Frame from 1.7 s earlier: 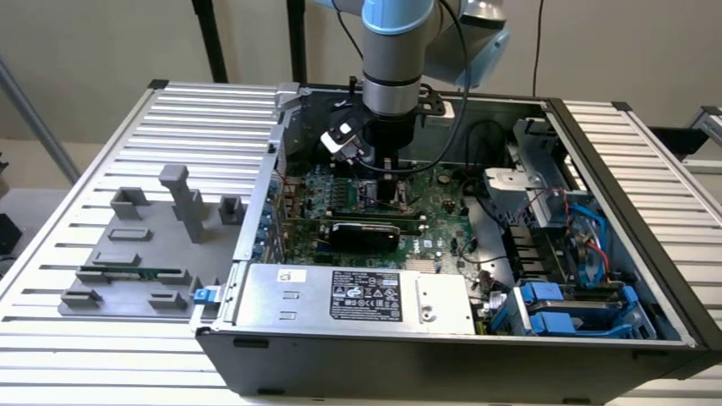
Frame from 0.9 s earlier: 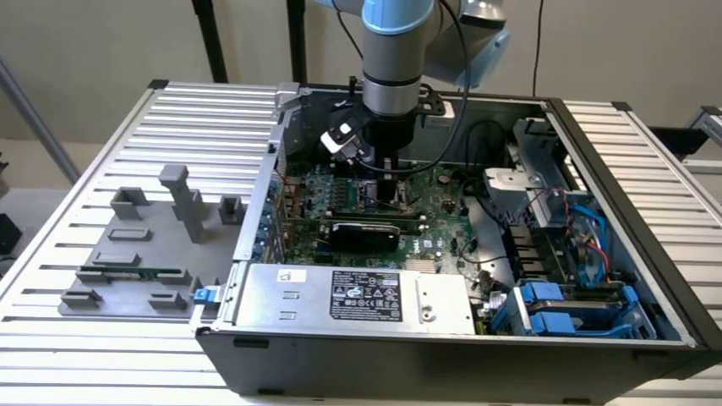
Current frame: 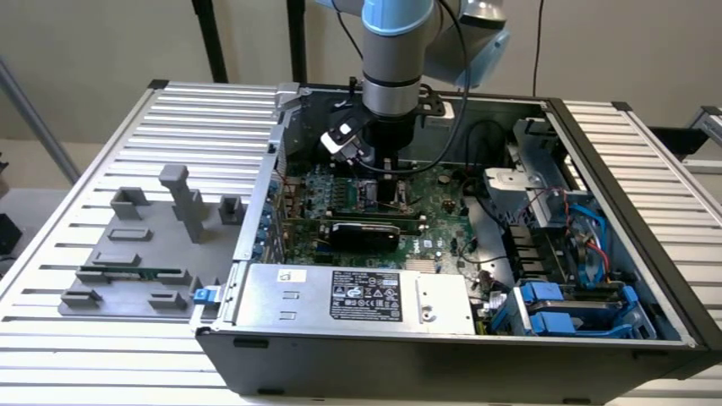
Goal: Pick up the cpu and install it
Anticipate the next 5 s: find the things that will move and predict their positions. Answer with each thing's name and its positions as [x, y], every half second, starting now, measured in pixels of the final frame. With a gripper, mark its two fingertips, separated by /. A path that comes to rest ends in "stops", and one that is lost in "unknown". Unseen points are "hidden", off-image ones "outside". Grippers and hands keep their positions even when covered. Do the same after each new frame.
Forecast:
gripper: [383, 209]/[382, 187] [383, 208]/[382, 186] [384, 203]/[383, 182] [384, 200]/[383, 179] [384, 196]/[383, 184] [384, 192]/[384, 189] [384, 191]/[384, 190] [384, 191]/[384, 190] [384, 191]/[384, 190] [387, 190]/[387, 190] [393, 184]/[393, 184]

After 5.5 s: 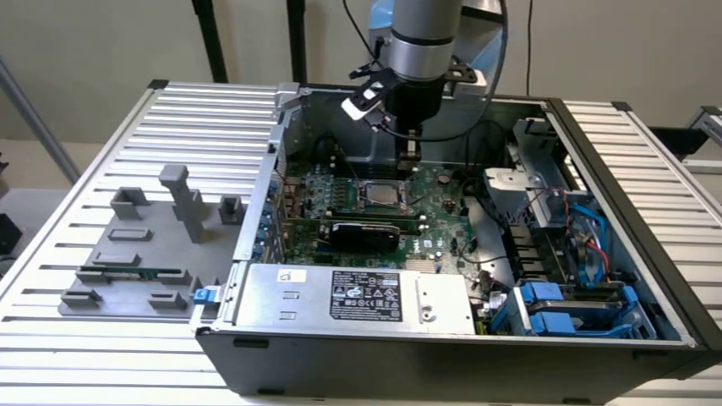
gripper: [401, 178]/[401, 178] [412, 172]/[412, 172] [426, 168]/[426, 168] [439, 168]/[439, 168] [450, 170]/[450, 169] [451, 174]/[451, 174] [450, 178]/[450, 178] [448, 181]/[448, 181] [442, 181]/[442, 181] [432, 180]/[432, 180] [422, 179]/[422, 179]

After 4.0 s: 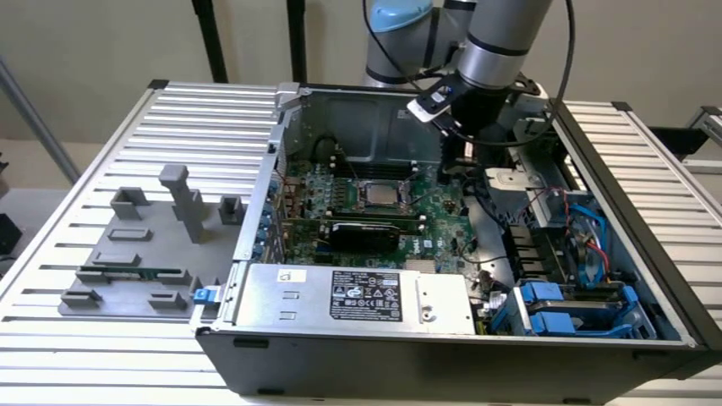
metal CPU socket retention bracket: [411, 186] [406, 186] [401, 185] [397, 185] [392, 186] [388, 190] stops
gripper: [442, 181]/[442, 181] [432, 180]/[432, 180] [422, 179]/[422, 179] [411, 179]/[411, 178] [401, 178]/[401, 178] [390, 177]/[390, 177] [378, 177]/[378, 177] [364, 181]/[364, 180] [350, 183]/[350, 183] stops

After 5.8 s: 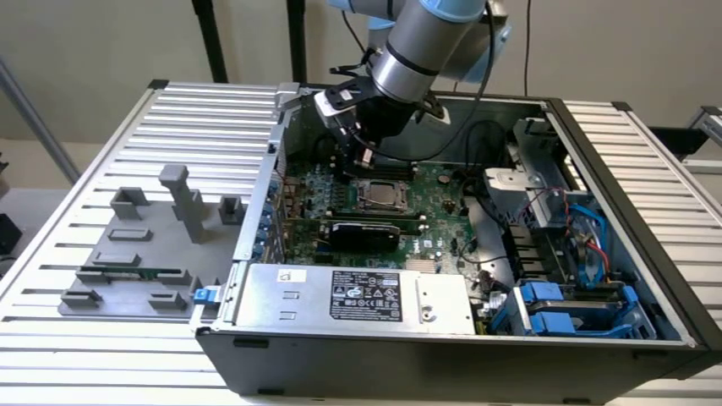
gripper: [343, 183]/[343, 183] [347, 185]/[347, 185] [350, 188]/[350, 187] [352, 190]/[352, 189] [356, 191]/[356, 190] stops

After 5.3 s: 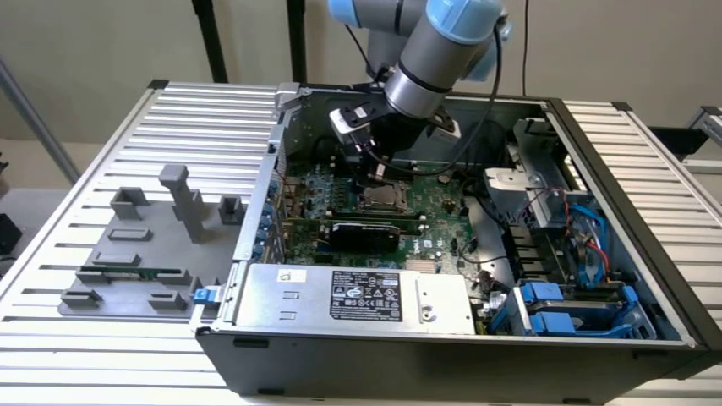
gripper: [356, 193]/[356, 193] [349, 192]/[349, 192] [347, 192]/[348, 192] [347, 192]/[348, 192] [347, 192]/[348, 192] [345, 192]/[345, 192] [343, 191]/[343, 191] [341, 188]/[341, 188] [340, 186]/[340, 186] stops

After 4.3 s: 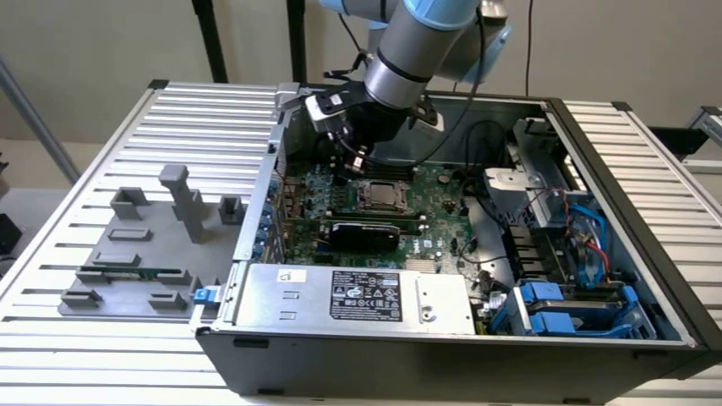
gripper: [339, 185]/[339, 185] [340, 183]/[340, 183] [340, 182]/[340, 181] [341, 180]/[341, 180] [342, 178]/[342, 178] [343, 176]/[343, 176] [344, 175]/[344, 174] stops

